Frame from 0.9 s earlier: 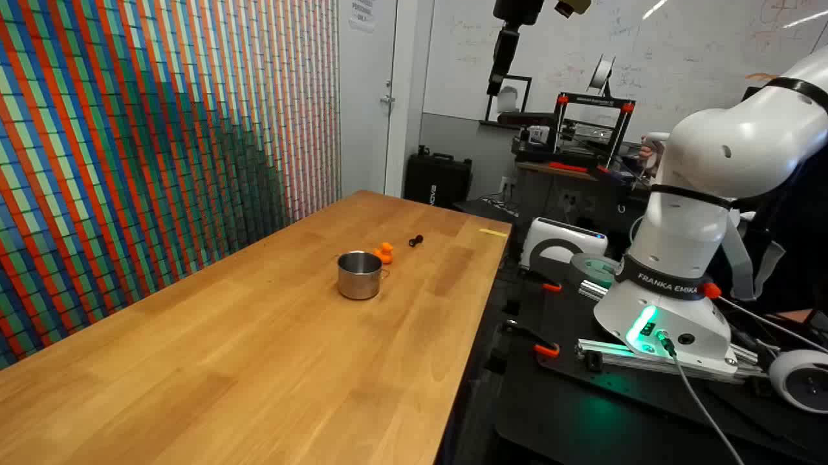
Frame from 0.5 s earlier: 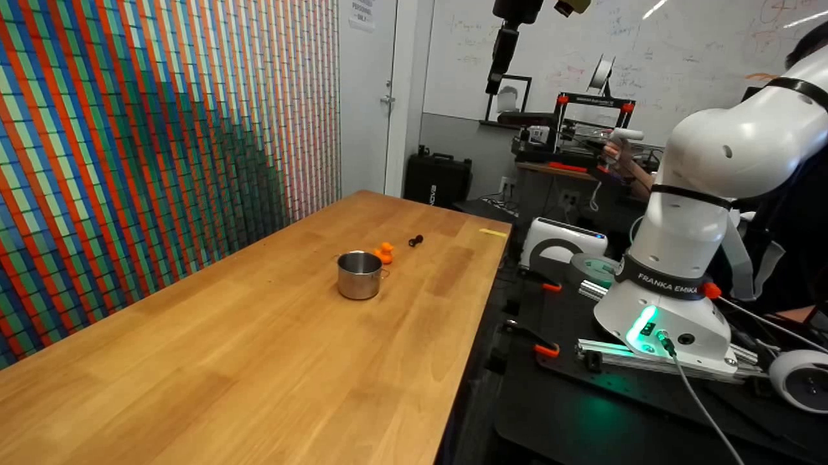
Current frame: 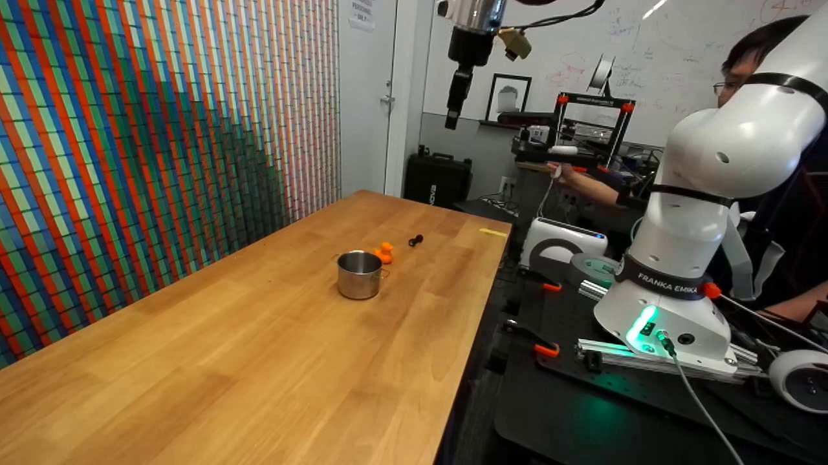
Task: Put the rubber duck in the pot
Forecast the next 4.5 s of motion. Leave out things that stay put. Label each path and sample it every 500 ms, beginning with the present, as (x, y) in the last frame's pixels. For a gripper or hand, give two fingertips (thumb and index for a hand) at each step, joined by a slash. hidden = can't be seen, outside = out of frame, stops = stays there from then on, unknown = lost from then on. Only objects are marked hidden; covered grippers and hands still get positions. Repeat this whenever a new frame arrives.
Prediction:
orange rubber duck: (383, 254) (383, 254) (383, 254) (383, 254) (383, 254) (381, 251) (368, 223) (370, 231) hidden hidden
human hand: (558, 165)/(549, 172) (536, 182)/(526, 189) (529, 193)/(519, 199) (524, 204)/(514, 210) (524, 206)/(514, 212) (541, 185)/(530, 193) (553, 178)/(542, 187) (543, 192)/(533, 201) (556, 182)/(546, 190) (569, 171)/(560, 179)
gripper: (454, 116)/(449, 130) (424, 178)/(415, 192) (410, 212)/(398, 227) (401, 234)/(389, 249) (393, 249)/(384, 262) (384, 254)/(379, 262) (369, 222)/(362, 229) (373, 237)/(366, 244) (370, 253)/(365, 259) (375, 232)/(362, 245)

